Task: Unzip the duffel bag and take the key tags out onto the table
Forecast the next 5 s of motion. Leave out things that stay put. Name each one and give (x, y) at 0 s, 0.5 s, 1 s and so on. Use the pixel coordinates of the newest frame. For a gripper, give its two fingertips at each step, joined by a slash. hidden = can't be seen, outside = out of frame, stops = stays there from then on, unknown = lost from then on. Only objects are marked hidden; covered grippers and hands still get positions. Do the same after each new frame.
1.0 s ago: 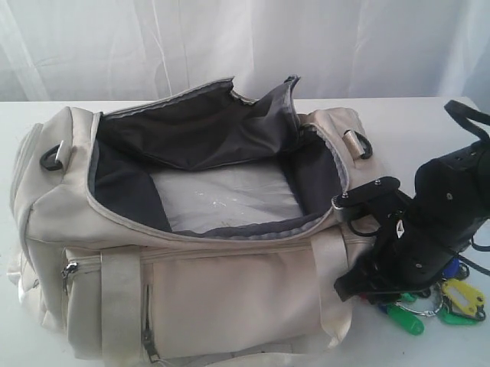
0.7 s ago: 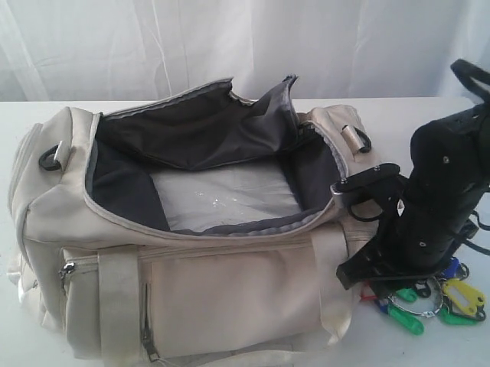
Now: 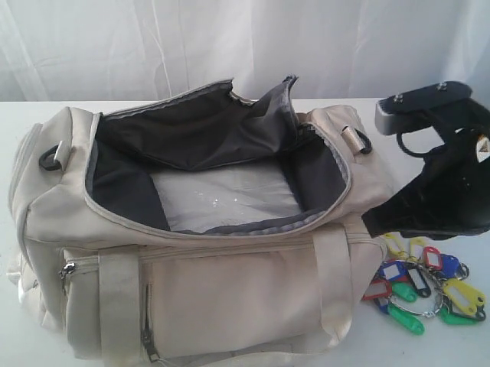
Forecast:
robot's right gripper: (403, 228)/(403, 228) (443, 213)/(443, 213) (446, 213)/(446, 212) (446, 213)/(446, 212) (446, 213)/(446, 212) (446, 213)/(446, 212) (446, 213)/(446, 212) (446, 213)/(446, 213) (446, 214)/(446, 214) outside outside

